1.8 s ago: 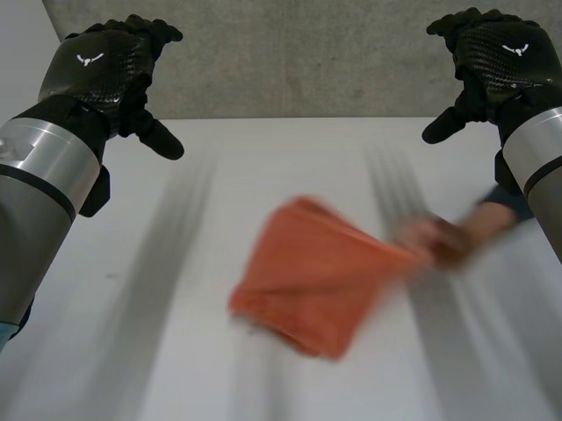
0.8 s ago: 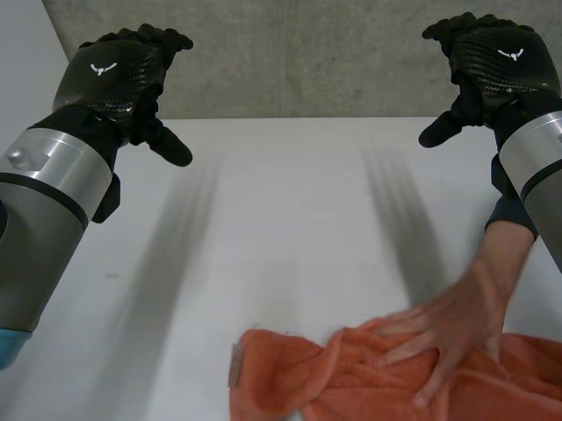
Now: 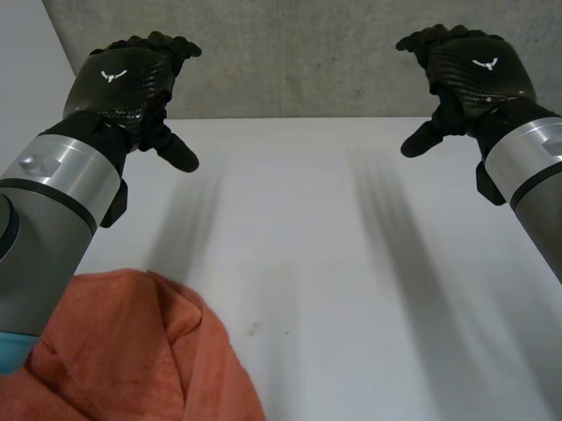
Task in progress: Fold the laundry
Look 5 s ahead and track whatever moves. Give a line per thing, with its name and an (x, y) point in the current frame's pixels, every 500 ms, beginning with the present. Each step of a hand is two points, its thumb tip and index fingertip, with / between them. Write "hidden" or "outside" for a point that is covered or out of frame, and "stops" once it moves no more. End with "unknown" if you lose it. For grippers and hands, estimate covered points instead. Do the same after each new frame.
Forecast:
orange towel: (123, 364) (123, 364) (124, 363) (128, 362) (131, 359) (129, 353) (179, 324) (256, 285) (296, 272) (303, 270) (307, 269)
left robot hand: (193, 167)/(199, 53) (148, 218)/(159, 120) (125, 229)/(132, 138) (125, 230)/(131, 138) (126, 233)/(133, 141) (126, 234)/(133, 142) (127, 273)/(139, 185) (137, 340)/(159, 257) (176, 405)/(214, 317) (197, 415)/(233, 328) (211, 415)/(246, 331)
right robot hand: (406, 152)/(398, 46) (289, 364)/(222, 287) (214, 396)/(170, 368) (243, 355)/(188, 300) (268, 335)/(215, 274) (262, 297)/(221, 252) (332, 247)/(310, 214) (444, 195)/(442, 172) (501, 178)/(501, 156) (503, 180)/(505, 158) (503, 184)/(506, 162)

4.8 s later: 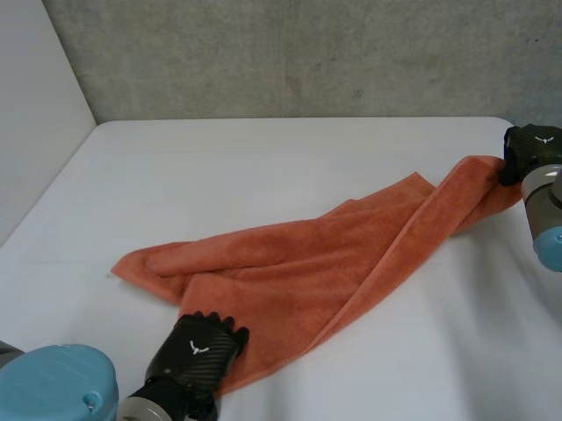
orange towel: (307, 269) (307, 269) (310, 265) (321, 245) (310, 192) (294, 57) (297, 195) (305, 225) (308, 227) stops
left robot hand: (209, 419)/(245, 334) (213, 406)/(245, 324) (204, 373)/(227, 302) (162, 292)/(174, 250) (126, 257)/(132, 226) outside (128, 205)/(134, 182) (124, 233)/(129, 210) (125, 236)/(130, 212) (127, 239)/(132, 215) (129, 242)/(134, 218)
right robot hand: (504, 182)/(508, 160) (501, 186)/(503, 165) (500, 188)/(501, 166) (506, 186)/(501, 163) (515, 215)/(497, 184) outside (458, 182)/(445, 153) (443, 266)/(414, 211) (475, 293)/(442, 240) (484, 303)/(454, 252) (477, 300)/(454, 253)

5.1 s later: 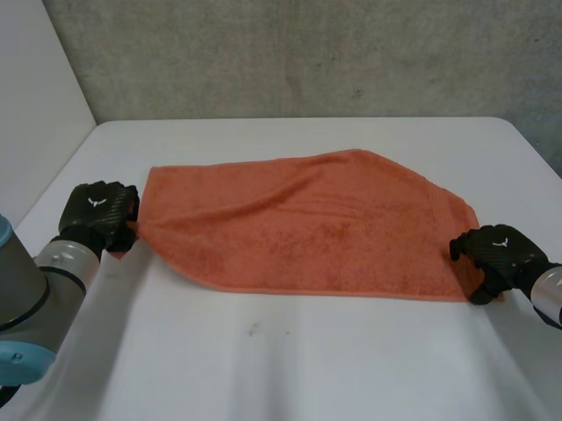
orange towel: (310, 227) (310, 227) (310, 226) (309, 220) (304, 262) (297, 100) (296, 102) (301, 236) (310, 252) (312, 241) (312, 240)
left robot hand: (129, 243)/(134, 218) (129, 243)/(134, 218) (128, 244)/(133, 219) (121, 247)/(126, 222) (86, 287)/(96, 262) outside outside (114, 276)/(124, 251) (120, 259)/(134, 231) (141, 223)/(156, 183) (141, 223)/(159, 163)
right robot hand: (476, 300)/(454, 253) (483, 289)/(465, 241) (485, 275)/(469, 246) (501, 238)/(489, 214) (540, 301)/(517, 277) outside outside (503, 277)/(484, 254) (517, 265)/(497, 242) (487, 230)/(472, 198) (475, 230)/(461, 182)

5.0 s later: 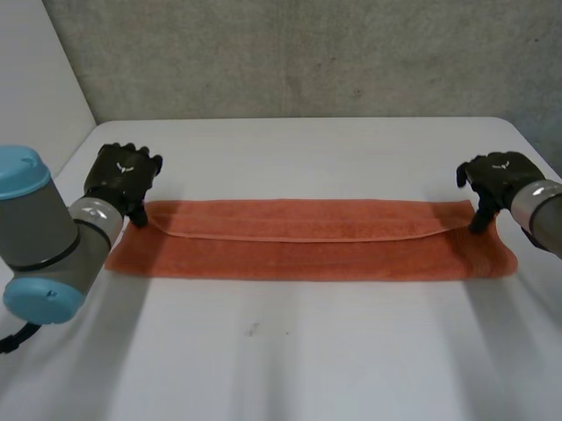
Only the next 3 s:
orange towel: (312, 240) (312, 240) (312, 239) (368, 245) (359, 248) (317, 251) (313, 252)
left robot hand: (141, 223)/(159, 163) (145, 261)/(162, 221) (134, 268)/(161, 201) (134, 272)/(159, 203) (133, 274)/(159, 203) (168, 266)/(197, 192) (221, 253)/(253, 175)
right robot hand: (475, 230)/(461, 182) (474, 254)/(463, 235) (488, 281)/(469, 230) outside (434, 232)/(410, 204) (309, 296)/(274, 254) (385, 291)/(366, 233)

